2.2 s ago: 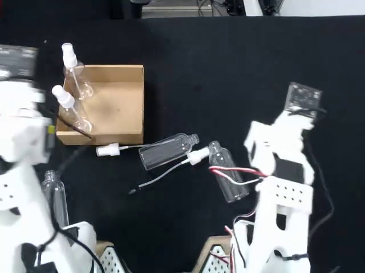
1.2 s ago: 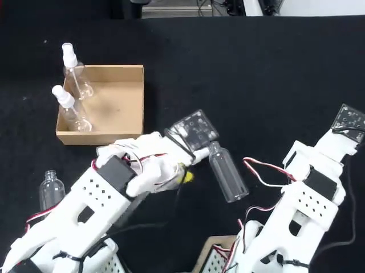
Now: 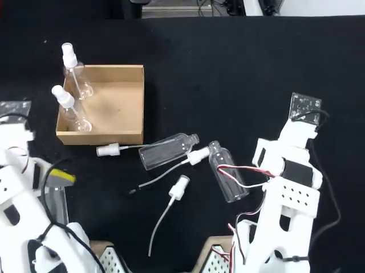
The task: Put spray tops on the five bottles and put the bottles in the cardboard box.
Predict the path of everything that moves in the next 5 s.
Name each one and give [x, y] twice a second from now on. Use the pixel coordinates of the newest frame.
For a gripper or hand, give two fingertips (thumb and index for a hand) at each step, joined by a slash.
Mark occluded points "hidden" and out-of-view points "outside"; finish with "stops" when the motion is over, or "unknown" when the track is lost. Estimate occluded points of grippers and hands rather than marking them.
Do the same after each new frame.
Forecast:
clear plastic bottle: [54, 201] [54, 201] [54, 201] [55, 201] [58, 200] [63, 199] [65, 198] [65, 197] [63, 195] [60, 190] [40, 160]
white spray top with tube: [186, 162] [186, 162] [186, 162] [186, 162] [186, 162] [186, 162] [185, 162] [187, 164] [192, 160] [196, 139] [200, 100]
white spray top with tube: [171, 202] [171, 202] [171, 202] [171, 202] [171, 202] [171, 202] [171, 202] [178, 206] [194, 211] [207, 211] [209, 210]
left gripper: [35, 173]/[75, 180] [40, 183]/[80, 188] [46, 191]/[84, 196] [47, 197]/[79, 205] [49, 201]/[73, 205] [53, 197]/[78, 193] [56, 192]/[80, 187] [56, 192]/[81, 187] [54, 190]/[79, 185] [49, 185]/[74, 179] [29, 161]/[56, 153]
right gripper: [258, 155]/[271, 158] [257, 156]/[270, 159] [249, 160]/[263, 162] [223, 165]/[239, 163] [191, 167]/[210, 162] [186, 162]/[207, 159] [188, 157]/[207, 158] [189, 151]/[204, 154] [193, 139]/[204, 141] [195, 118]/[207, 118] [195, 78]/[215, 78]

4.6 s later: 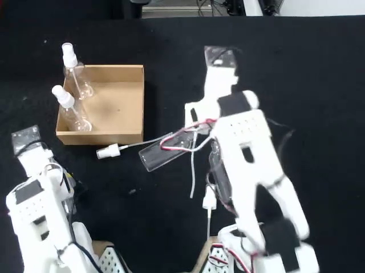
clear plastic bottle: [59, 189] [35, 152] [77, 139] [118, 126] [142, 117] [141, 116] [142, 119] [142, 119] [139, 117] [128, 112] [118, 111]
white spray top with tube: [196, 135] [201, 91] [218, 66] [234, 41] [234, 27] [213, 35] [205, 48] [165, 49] [144, 59] [125, 85] [115, 89]
left gripper: [48, 184]/[73, 177] [24, 155]/[51, 147] [64, 137]/[96, 134] [105, 120]/[140, 120] [128, 108]/[166, 111] [126, 106]/[164, 109] [128, 110]/[164, 114] [128, 110]/[164, 114] [124, 110]/[161, 112] [112, 107]/[149, 106] [107, 100]/[139, 101]
right gripper: [195, 114]/[208, 114] [195, 69]/[217, 69] [213, 43]/[237, 43] [231, 16]/[257, 16] [230, 2]/[258, 0] [204, 11]/[236, 6] [192, 35]/[229, 29] [153, 30]/[182, 23] [132, 44]/[157, 34] [113, 81]/[130, 64] [116, 79]/[125, 70]

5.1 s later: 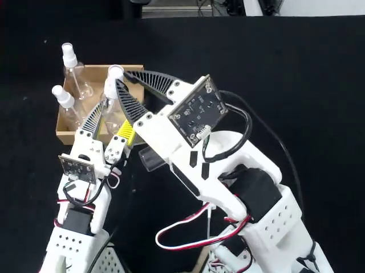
clear plastic bottle: [116, 111] [116, 111] [114, 109] [105, 103] [68, 103] hidden hidden hidden hidden hidden hidden
white spray top with tube: [113, 89] [114, 89] [110, 89] [97, 91] [60, 87] hidden hidden hidden hidden hidden hidden
left gripper: [106, 98]/[137, 100] [106, 99]/[137, 99] [99, 98]/[132, 99] [87, 97]/[127, 91] [50, 98]/[91, 87] outside outside outside outside outside outside
right gripper: [116, 79]/[124, 72] [106, 84]/[111, 76] [123, 83]/[130, 76] [133, 82]/[140, 75] stops

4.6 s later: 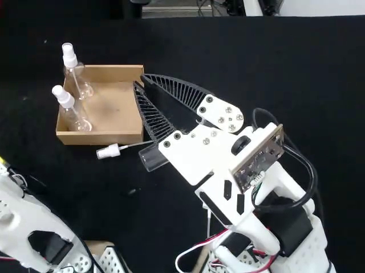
right gripper: [134, 82]/[141, 75] [134, 82]/[141, 75] [134, 82]/[141, 75] [134, 82]/[141, 75] [134, 82]/[141, 75] [134, 82]/[141, 75] [134, 82]/[141, 75] [134, 82]/[141, 75] [134, 82]/[141, 75] [141, 78]/[148, 70] [167, 71]/[175, 65]

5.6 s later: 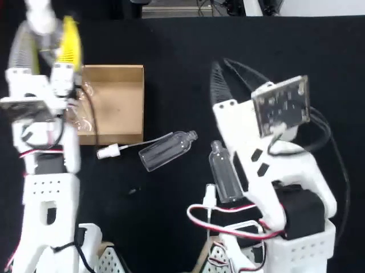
clear plastic bottle: [49, 46] [94, 57] [109, 72] [113, 78] [114, 79] [114, 76] [115, 76] [115, 76] [117, 76] stops
white spray top with tube: [43, 22] [91, 34] [109, 51] [113, 59] [114, 60] [112, 57] [113, 56] [113, 56] stops
left gripper: [25, 22]/[69, 16] [79, 34]/[112, 34] [99, 53]/[125, 55] [103, 59]/[128, 60] [104, 60]/[129, 61] [104, 57]/[128, 56] [105, 58]/[129, 57] [106, 58]/[129, 57] [106, 58]/[131, 57] [106, 57]/[131, 57] [107, 60]/[136, 61]
right gripper: [215, 61]/[224, 59] [220, 109]/[228, 108] [218, 122]/[225, 121] [208, 124]/[214, 123] stops
human hand: outside outside outside [96, 272]/[91, 263] [106, 272]/[99, 261] [111, 270]/[104, 258] [112, 268]/[107, 257] [114, 268]/[108, 257] [114, 269]/[109, 258] [110, 267]/[105, 256] [106, 268]/[102, 257]

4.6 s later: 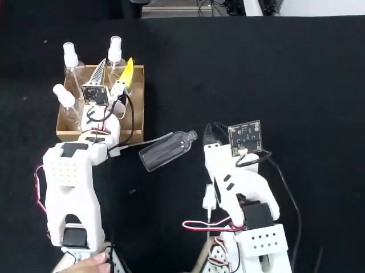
left gripper: [106, 57]/[131, 57] [107, 61]/[137, 61] [108, 64]/[142, 65] [105, 60]/[140, 61] [101, 66]/[138, 68] [96, 81]/[132, 84] [93, 92]/[123, 96] [99, 109]/[119, 114] [110, 115]/[130, 122] [161, 143]/[181, 160] [166, 142]/[182, 159]
human hand: [109, 267]/[104, 256] [106, 268]/[101, 258] [103, 270]/[98, 259] outside outside outside outside outside outside outside outside

